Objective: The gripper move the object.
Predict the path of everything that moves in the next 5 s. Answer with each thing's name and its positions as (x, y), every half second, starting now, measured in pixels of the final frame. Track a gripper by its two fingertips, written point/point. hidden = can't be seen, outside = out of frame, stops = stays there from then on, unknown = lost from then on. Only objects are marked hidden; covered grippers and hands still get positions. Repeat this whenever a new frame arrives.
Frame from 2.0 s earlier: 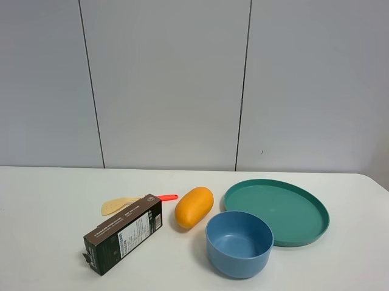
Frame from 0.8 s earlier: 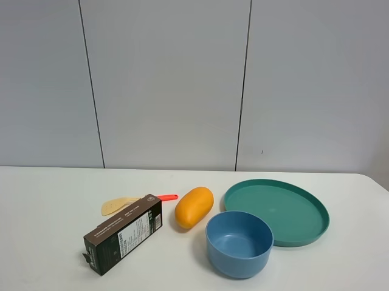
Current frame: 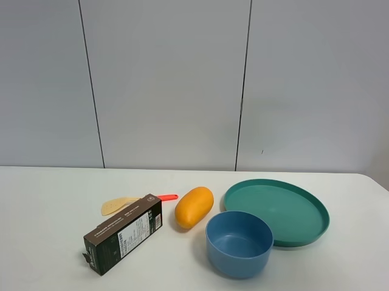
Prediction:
black robot gripper: outside (374, 110)/(388, 142) (271, 110)/(341, 138) (210, 126)/(271, 147) (192, 153)/(248, 170) (175, 180)/(225, 192) (169, 185)/(216, 198) (167, 192)/(213, 208) (173, 197)/(217, 213) (170, 190)/(211, 210) (172, 197)/(211, 213)

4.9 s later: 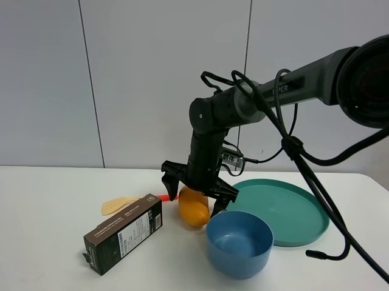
orange papaya: (194, 206) (193, 187) (202, 156) (221, 120) (245, 109) (282, 109) (302, 164) (294, 184) (285, 187) (281, 194) (279, 199)
black robot gripper: (171, 201)/(211, 218) (172, 186)/(208, 198) (180, 163)/(216, 163) (198, 135)/(234, 120) (225, 124)/(256, 108) (260, 122)/(292, 109) (279, 177)/(311, 161) (272, 193)/(300, 179) (266, 197)/(291, 183) (260, 204)/(288, 190) (260, 202)/(291, 189)

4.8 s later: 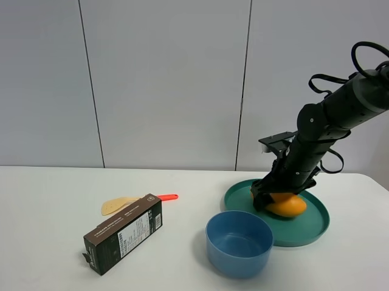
black robot gripper: (257, 209)/(286, 196) (266, 186)/(301, 173) (300, 167)/(345, 154) outside outside outside outside outside outside outside outside

